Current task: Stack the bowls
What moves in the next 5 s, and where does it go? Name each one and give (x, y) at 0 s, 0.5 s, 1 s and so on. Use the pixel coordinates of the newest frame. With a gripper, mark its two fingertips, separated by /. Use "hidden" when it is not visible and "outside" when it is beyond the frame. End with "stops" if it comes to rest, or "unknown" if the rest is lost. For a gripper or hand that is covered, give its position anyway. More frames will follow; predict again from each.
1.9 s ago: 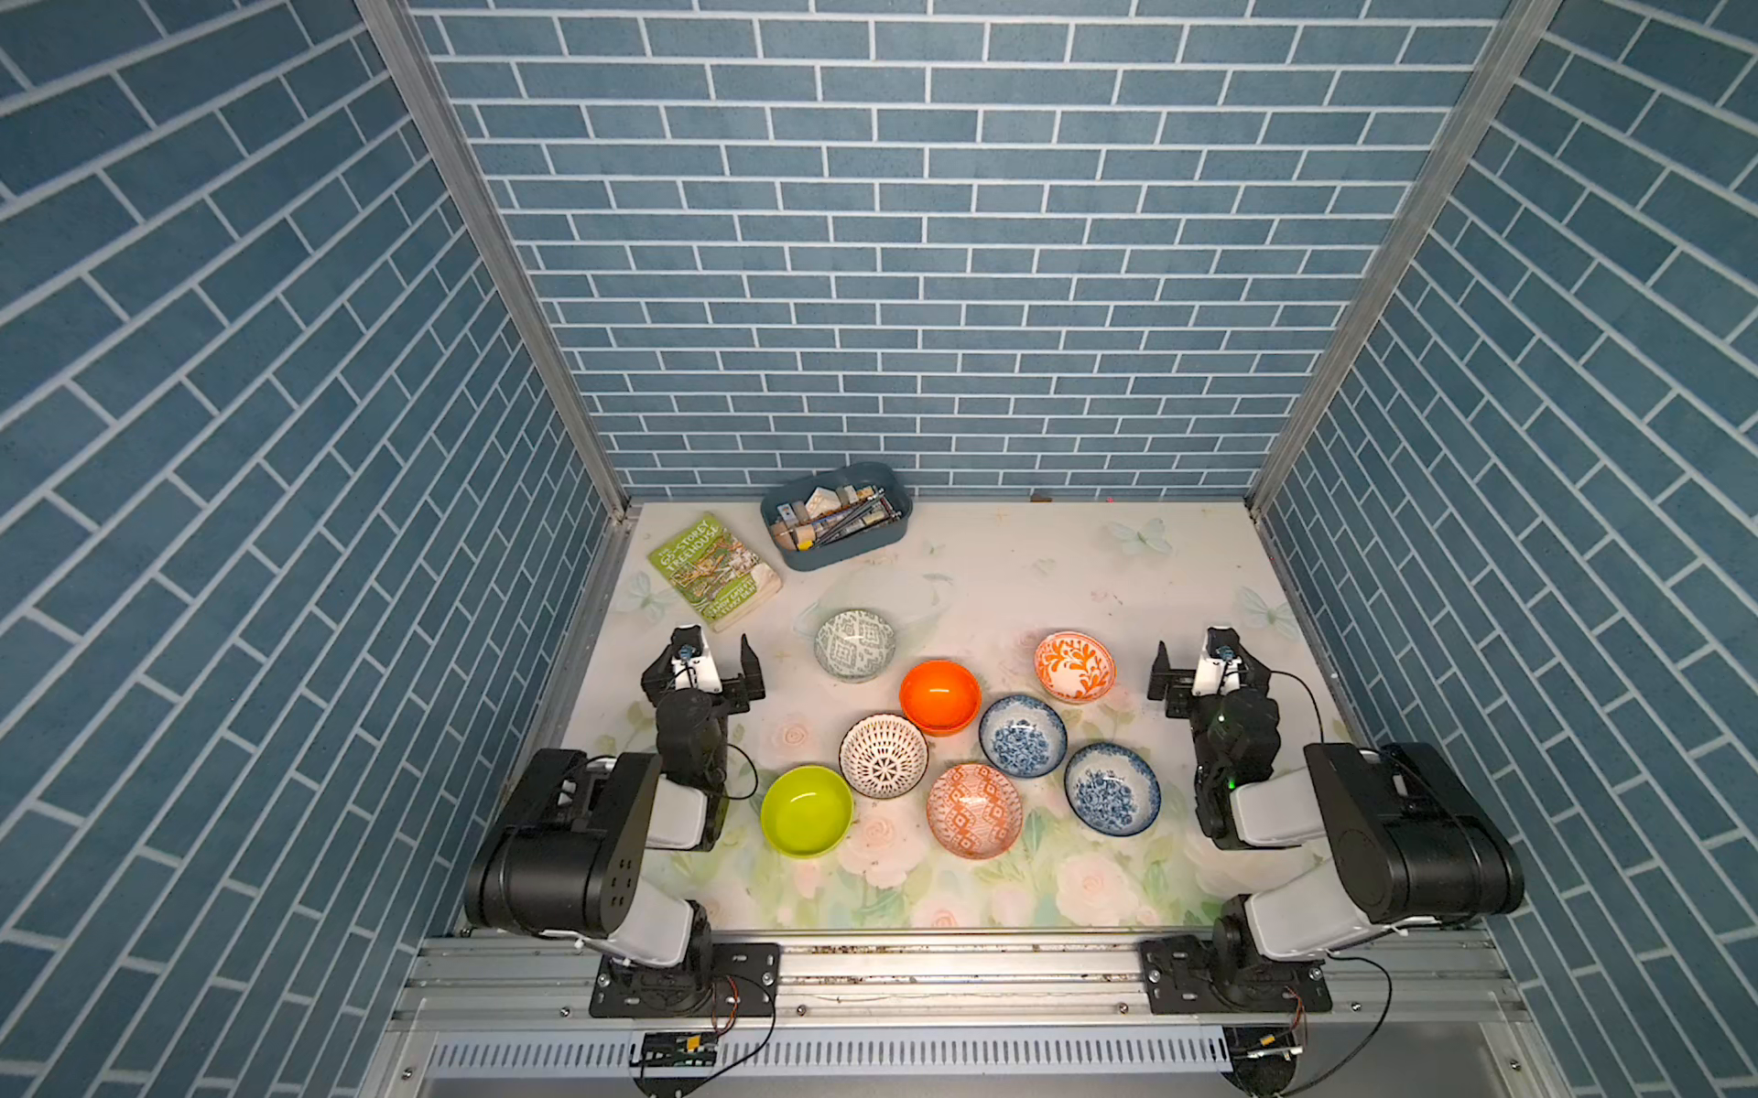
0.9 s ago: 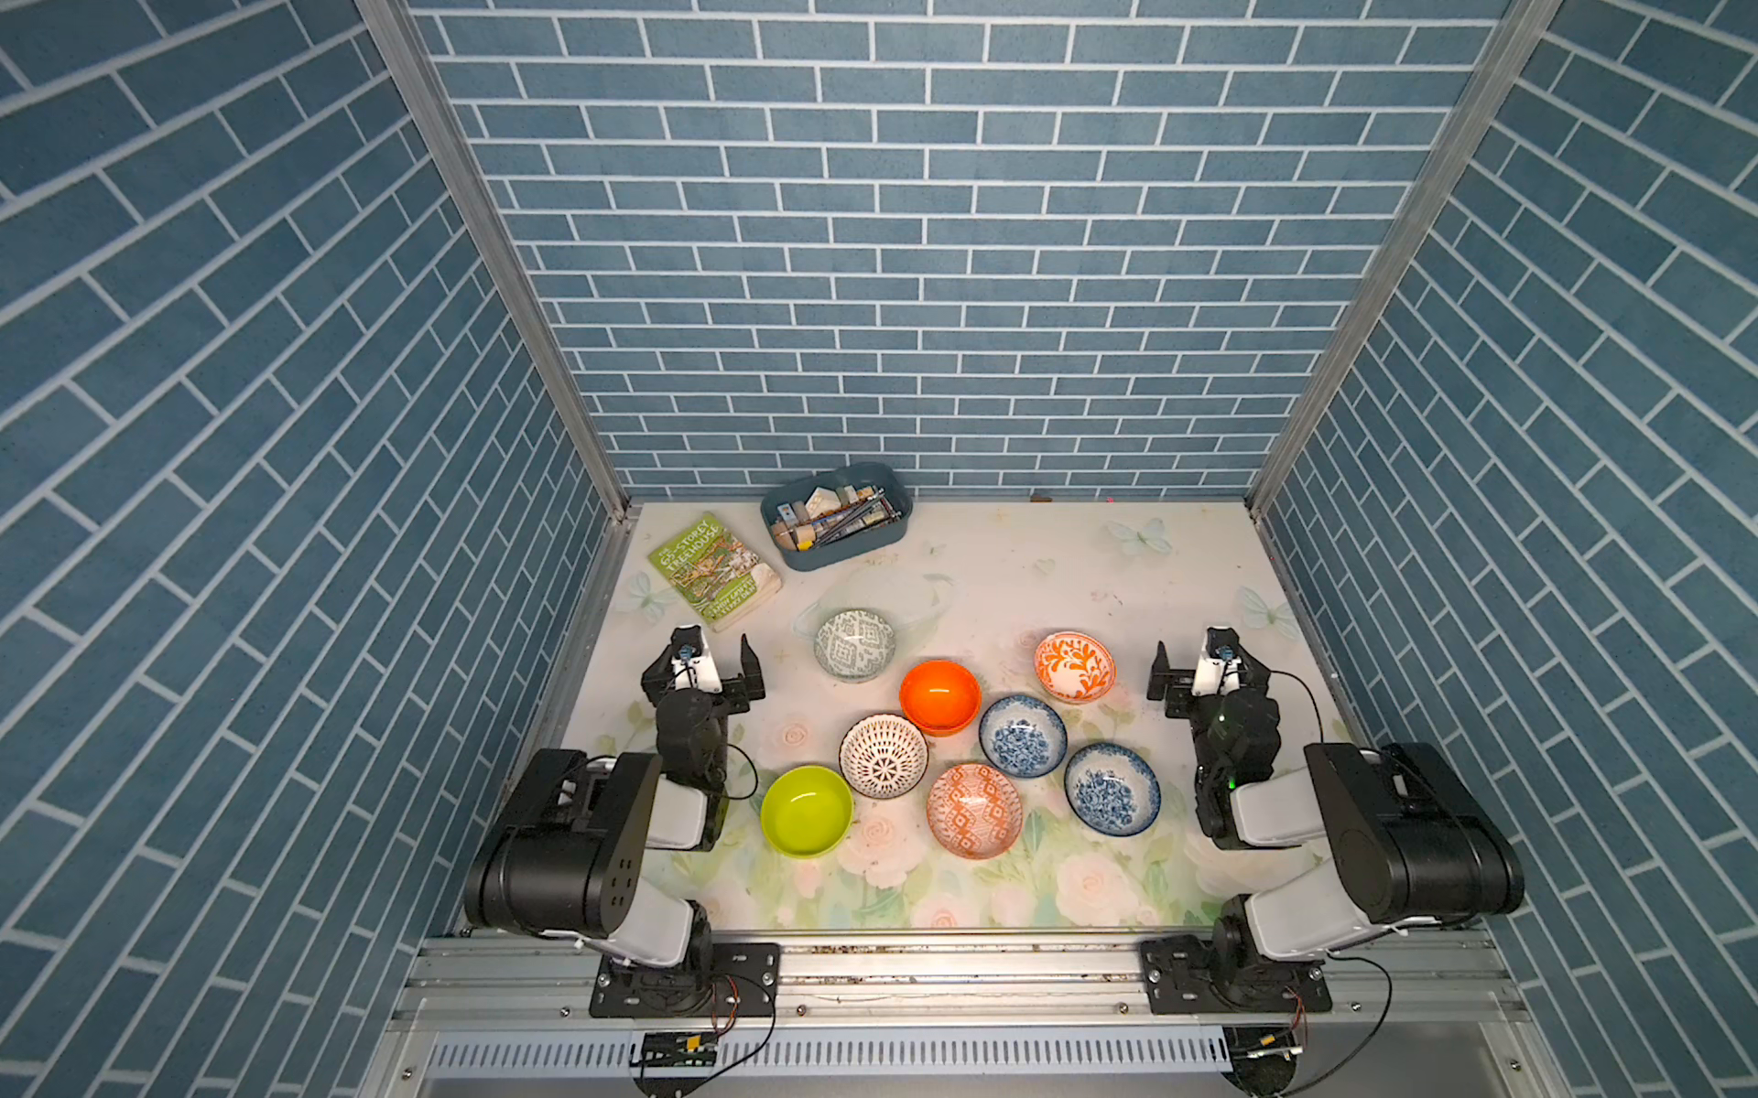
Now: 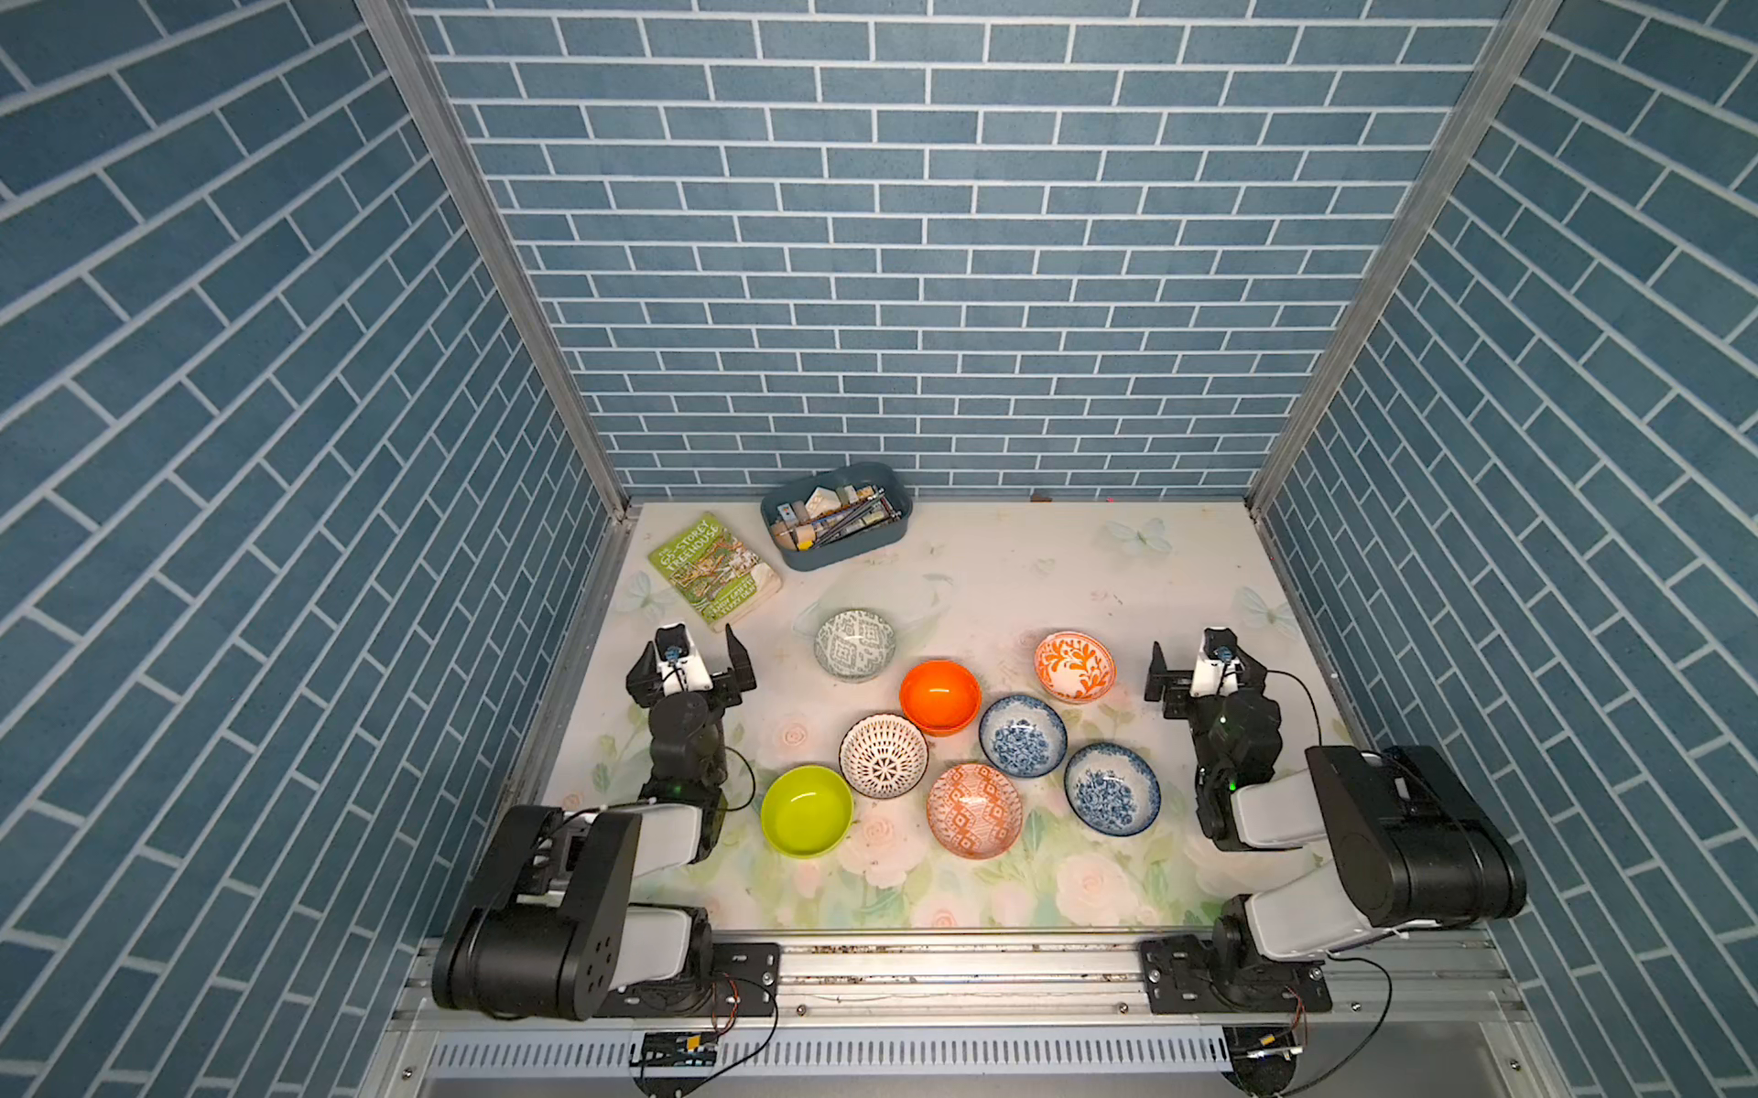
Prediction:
robot's left gripper: (655, 644)/(728, 628) (639, 582)/(712, 553) (702, 643)/(767, 612) (784, 677)/(831, 653) (813, 657)/(840, 643) (829, 644)/(834, 642) (842, 632)/(848, 630) (853, 639)/(859, 637) (814, 653)/(873, 632) (788, 696)/(850, 672) (792, 703)/(849, 683)
robot's right gripper: (1158, 646)/(1229, 646) (1214, 556)/(1285, 581) (1020, 616)/(1077, 627) (1009, 636)/(1066, 645) (996, 632)/(1052, 640) (994, 633)/(1049, 640) (993, 635)/(1047, 641) (992, 636)/(1046, 642) (993, 634)/(1047, 641) (958, 648)/(1000, 656) (901, 742)/(932, 741)

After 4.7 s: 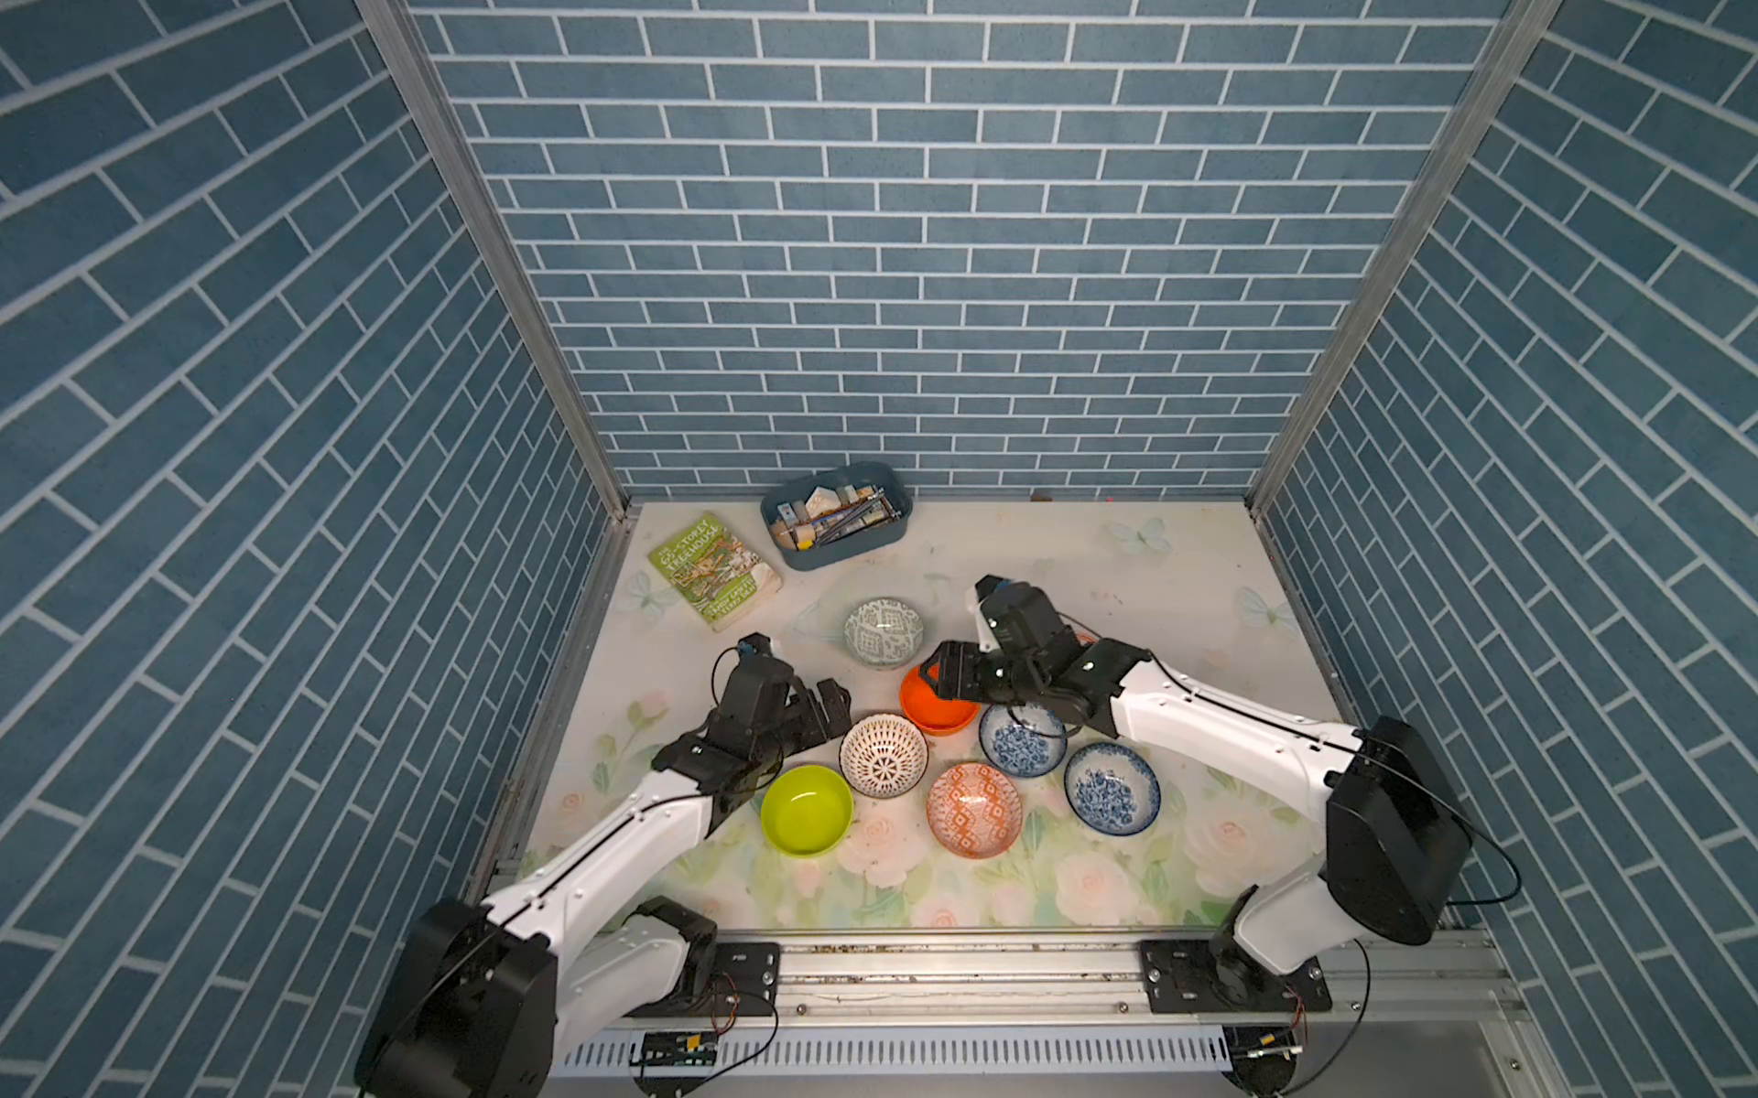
white bowl with dark lattice pattern: (882, 755) (882, 755) (882, 755) (884, 755) (886, 755) (883, 732) (893, 648) (893, 601) (887, 615) stops
robot's left gripper: (788, 718)/(848, 695) (795, 703)/(851, 683) (795, 704)/(850, 682) (795, 706)/(850, 680) (796, 703)/(850, 677) (784, 703)/(837, 677) (760, 703)/(810, 674) stops
robot's right gripper: (920, 673)/(960, 678) (900, 752)/(931, 750) (908, 755)/(934, 753) (913, 752)/(928, 751) (922, 751)/(926, 751) (922, 732)/(927, 731) (931, 648)/(936, 649) (926, 601)/(930, 601) (919, 613)/(923, 613) stops

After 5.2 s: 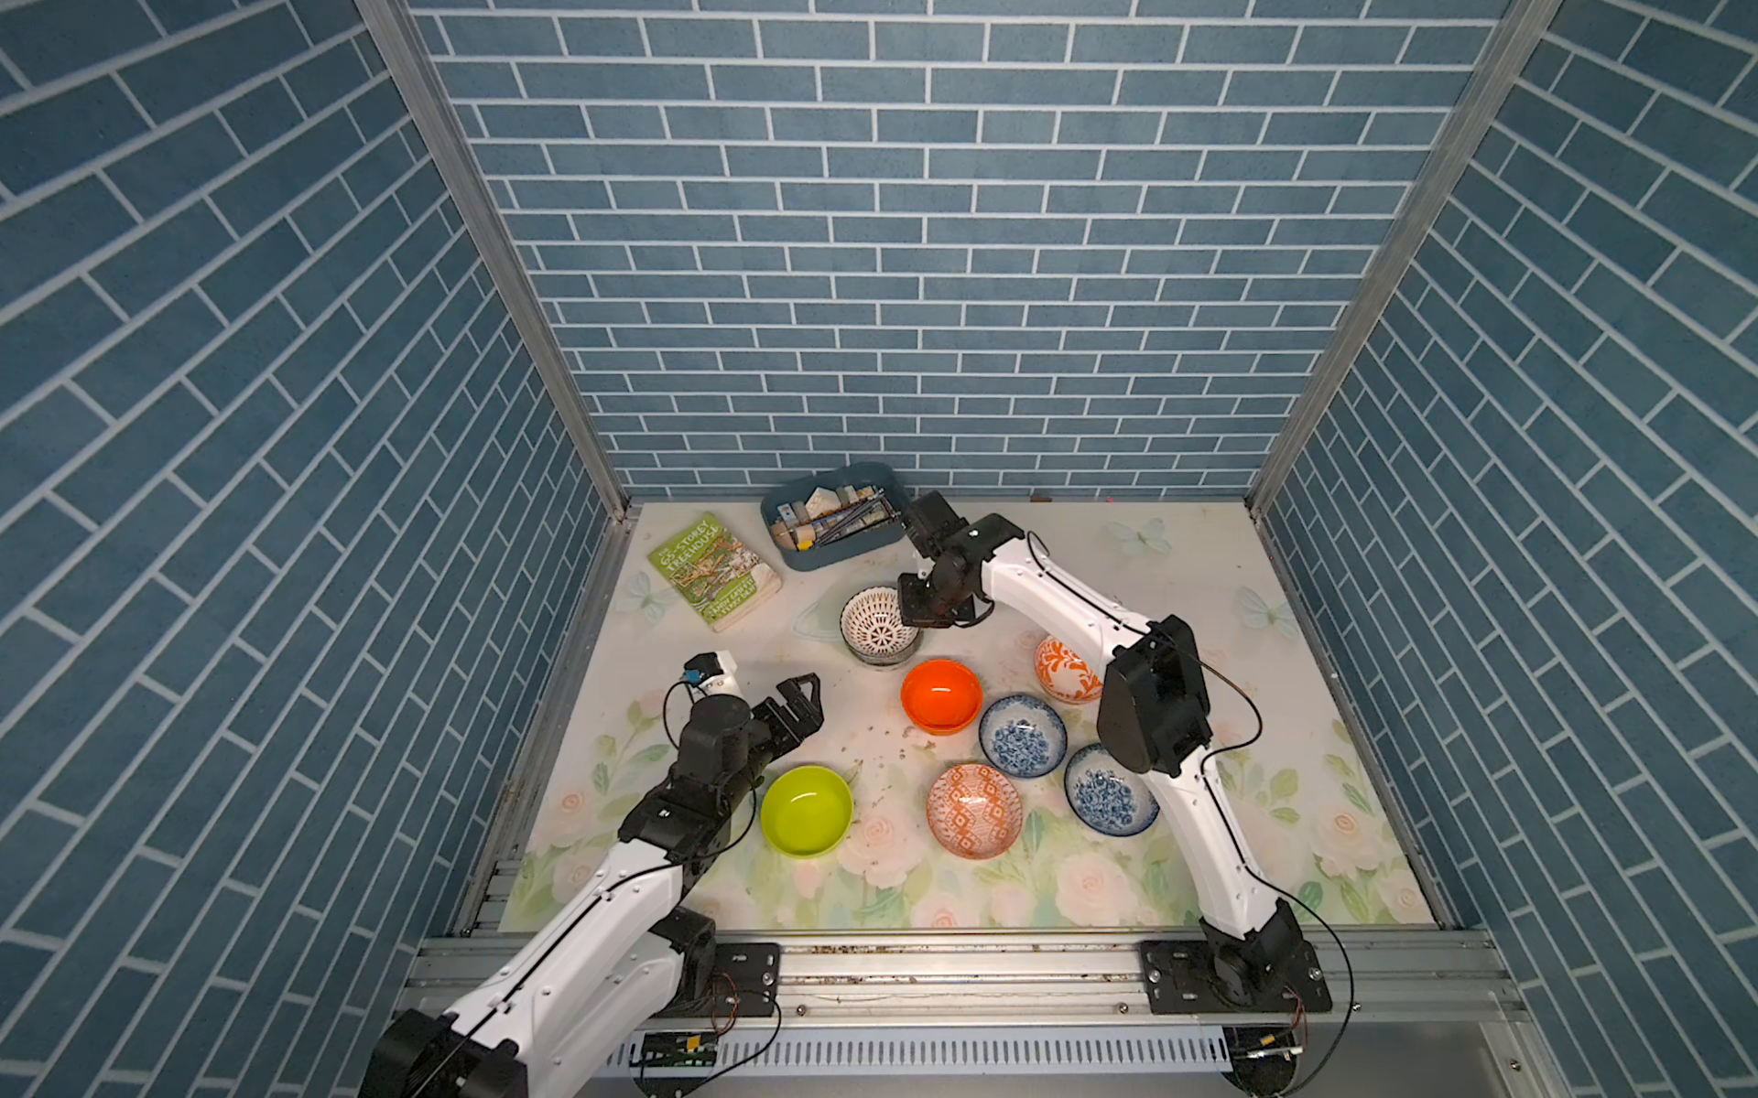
robot's left gripper: (766, 709)/(816, 678) (766, 708)/(816, 677) (767, 709)/(817, 678) (767, 710)/(817, 679) (767, 709)/(817, 678) (767, 709)/(817, 679) (770, 710)/(820, 679) (799, 707)/(850, 682) (813, 703)/(862, 683) (828, 700)/(877, 684) (827, 698)/(875, 682)
robot's right gripper: (911, 620)/(915, 620) (913, 627)/(917, 627) (912, 627)/(916, 627) (906, 624)/(923, 624) (916, 626)/(929, 626) (924, 613)/(941, 614) (1039, 625)/(1070, 634) (1102, 652)/(1131, 666) (1104, 666)/(1126, 677) (1103, 671)/(1110, 674) (1101, 671)/(1104, 673)

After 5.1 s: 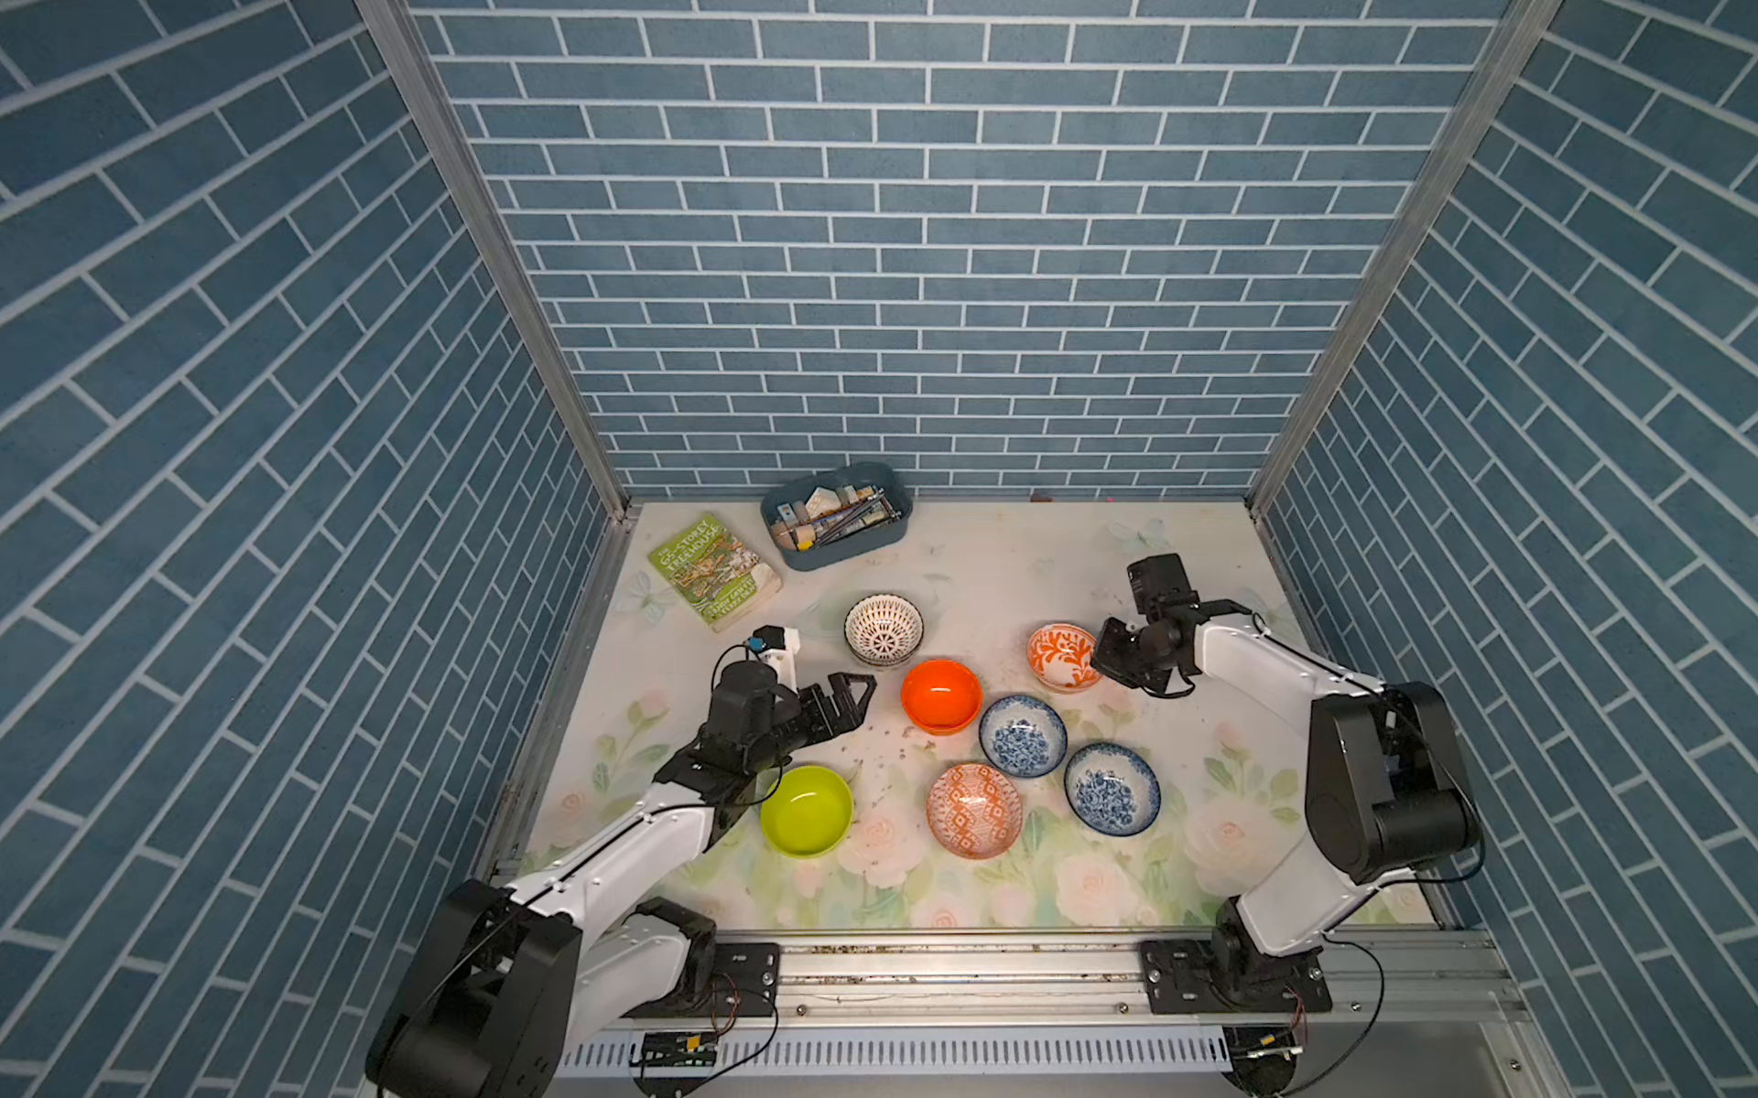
orange and white floral bowl: (1066, 656) (1005, 618) (967, 622) stops
robot's left gripper: (826, 697)/(874, 681) (824, 696)/(873, 680) (822, 695)/(871, 679) (821, 694)/(871, 678) (821, 694)/(871, 678) (822, 693)/(871, 677) (857, 728)/(910, 718) (898, 780)/(955, 776) (912, 789)/(949, 788) (930, 796)/(951, 796) (932, 799)/(940, 799)
robot's right gripper: (1097, 667)/(1101, 669) (1036, 625)/(1040, 626) (996, 627)/(999, 628) (997, 635)/(1000, 636) (987, 633)/(1002, 637) (995, 611)/(1025, 620) (999, 741)/(1033, 745) (1009, 757)/(1049, 762) stops

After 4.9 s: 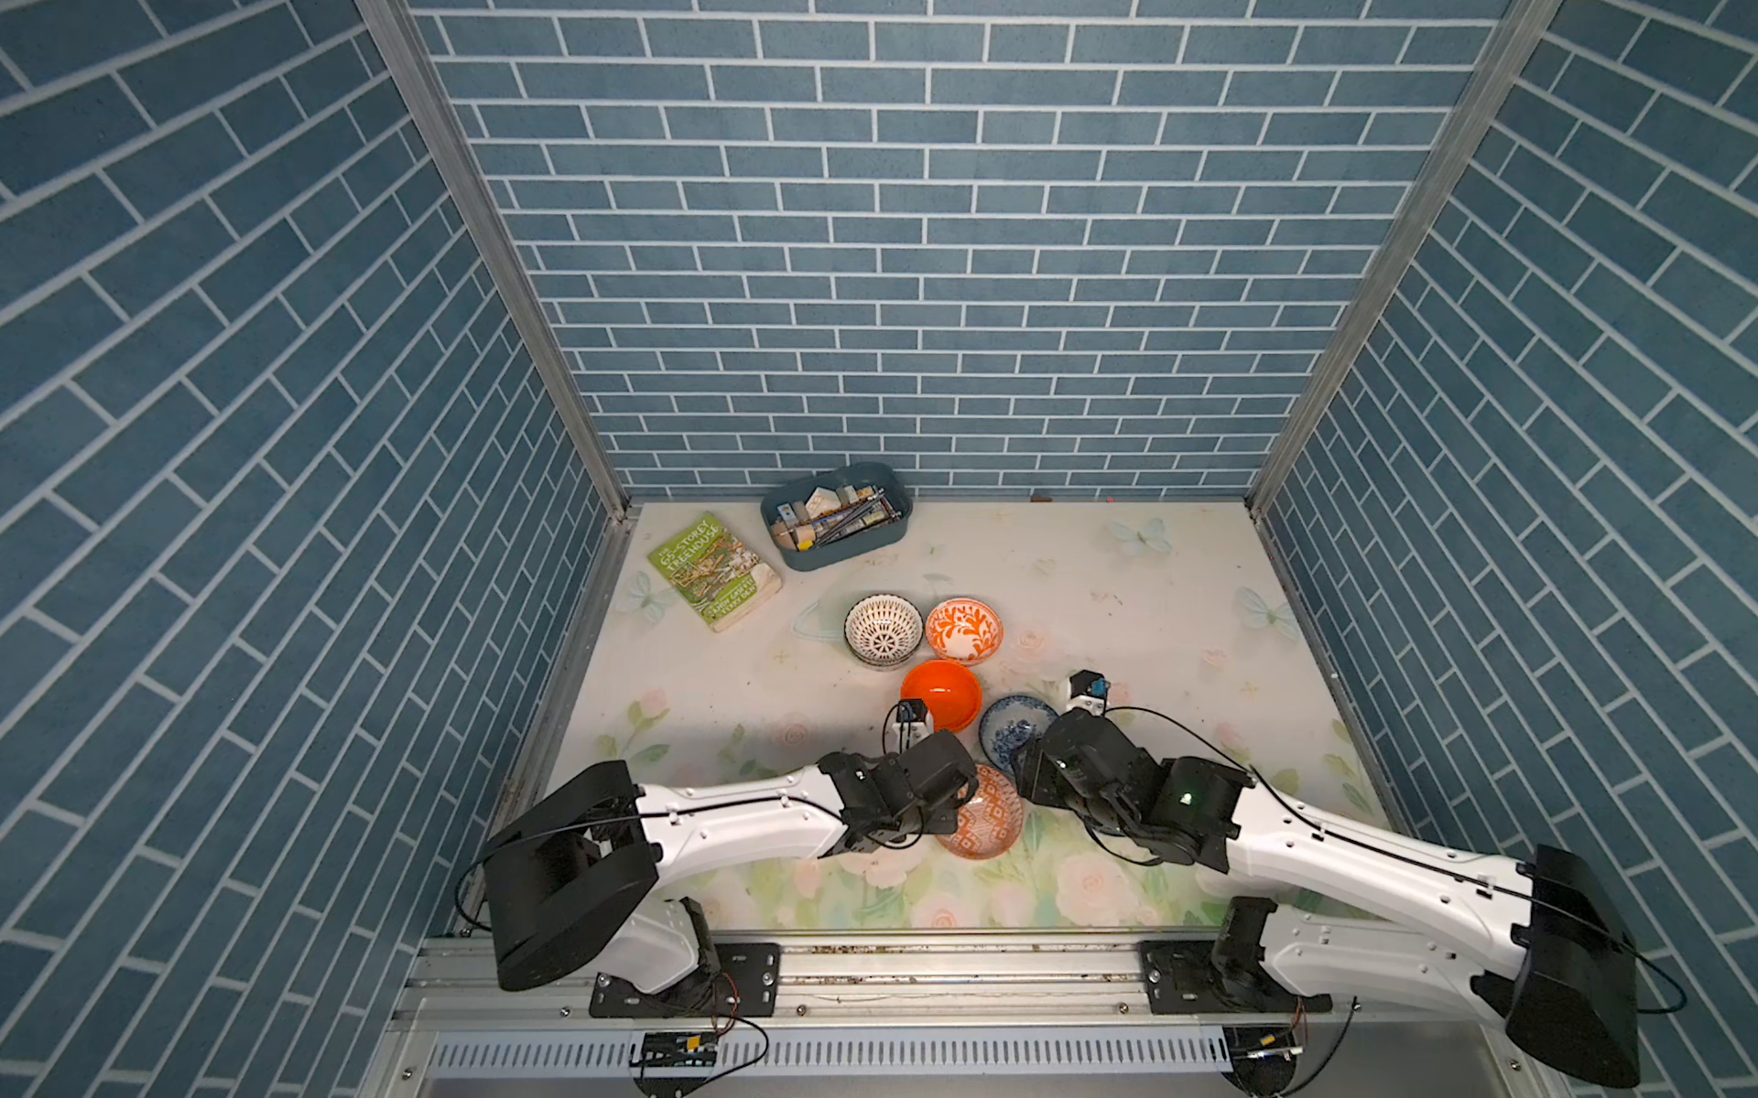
red geometric patterned bowl: (975, 810) (972, 804) (961, 777) (965, 759) (971, 743) (987, 677) (984, 612) (968, 599) (962, 608) stops
robot's left gripper: (932, 798)/(942, 798) (927, 797)/(932, 798) (916, 771)/(922, 771) (920, 754)/(926, 753) (917, 742)/(930, 741) (873, 703)/(948, 693) (781, 731)/(844, 716) (770, 728)/(825, 714) (819, 717)/(878, 718) stops
robot's right gripper: (1012, 755)/(1048, 761) (996, 755)/(1035, 760) (987, 756)/(1025, 761) (1004, 755)/(1019, 756) (1008, 746)/(1013, 746) (1040, 666)/(1045, 667) (1019, 614)/(1023, 616) (995, 608)/(999, 609) (993, 615)/(997, 616) (994, 619)/(997, 620) (992, 629)/(996, 630)

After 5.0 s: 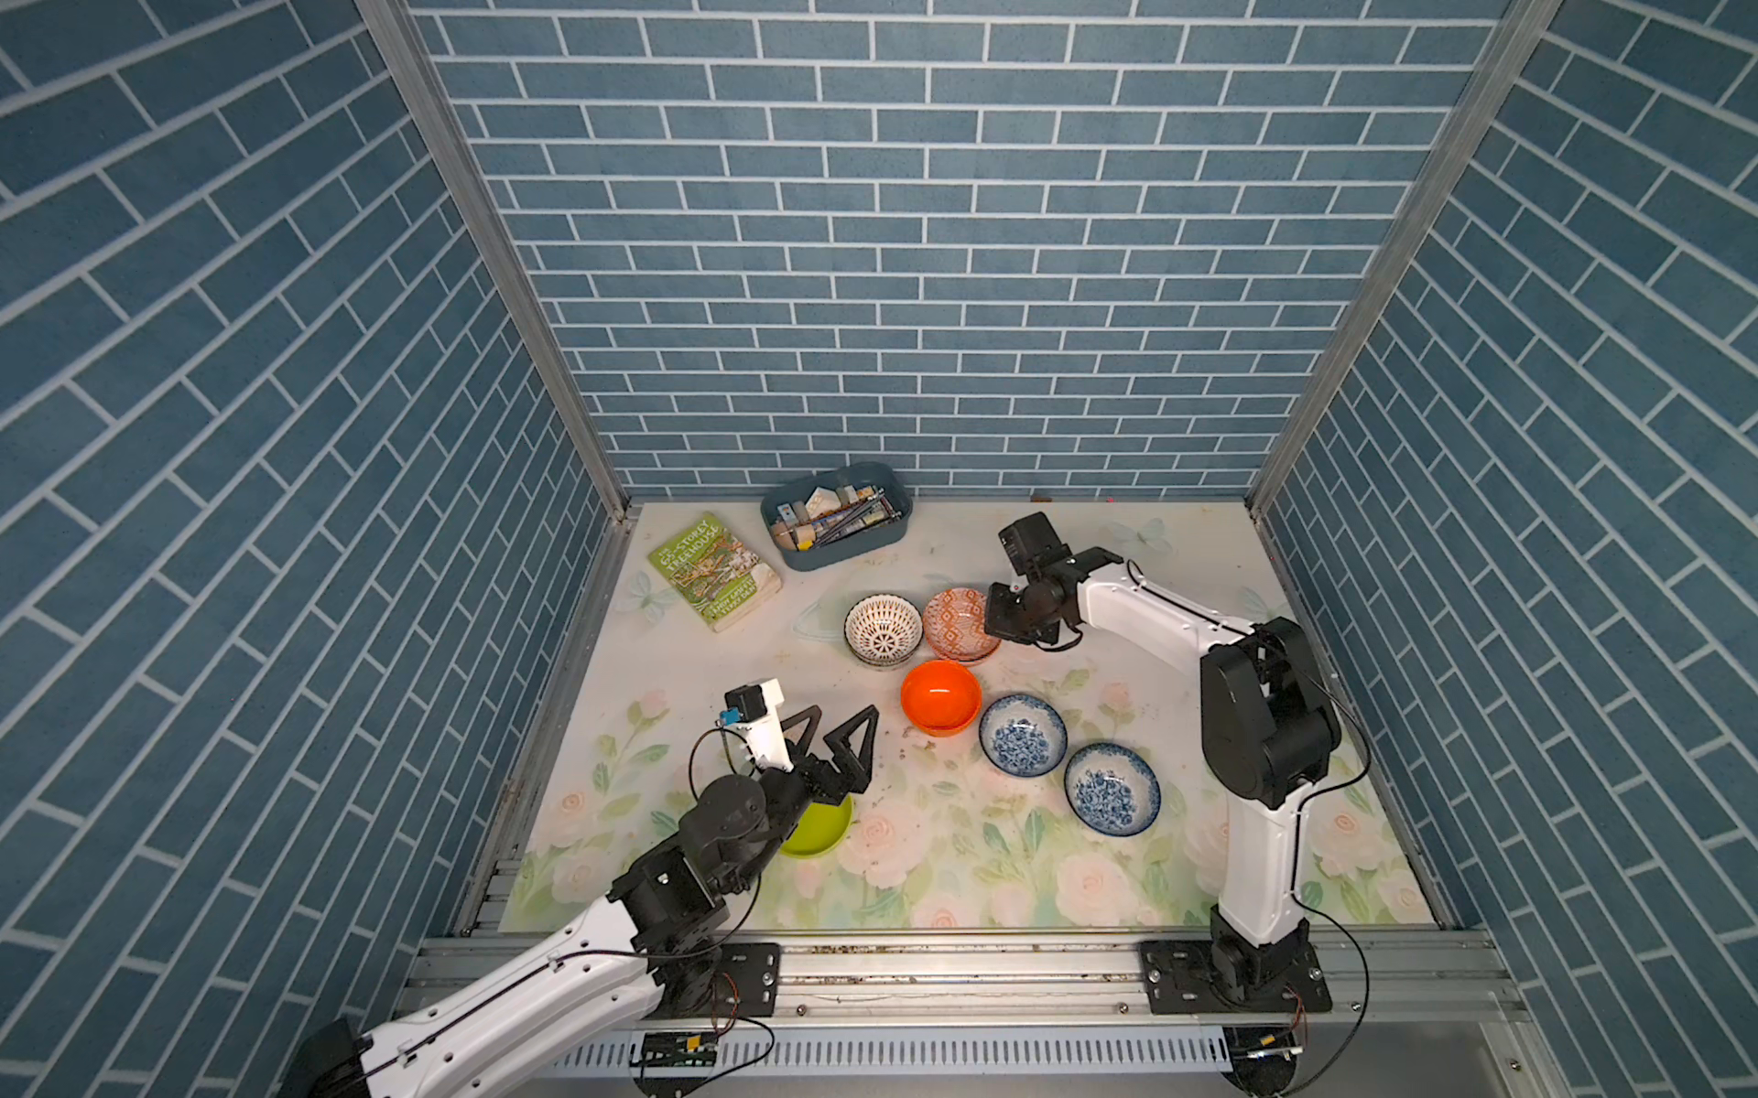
blue and white floral bowl: (1022, 736) (1022, 736) (1022, 736) (1022, 736) (1022, 736) (1022, 736) (1022, 736) (1021, 734) (1028, 720) (1051, 689) (1049, 659)
robot's right gripper: (992, 629)/(996, 630) (982, 621)/(1001, 625) (991, 628)/(1001, 630) (994, 629)/(998, 630) (995, 624)/(1018, 629) (1035, 676)/(1067, 683) (1045, 720)/(1075, 726) (1049, 729)/(1065, 731) (1055, 728)/(1059, 729) (1095, 702)/(1099, 703) (1081, 658)/(1086, 660)

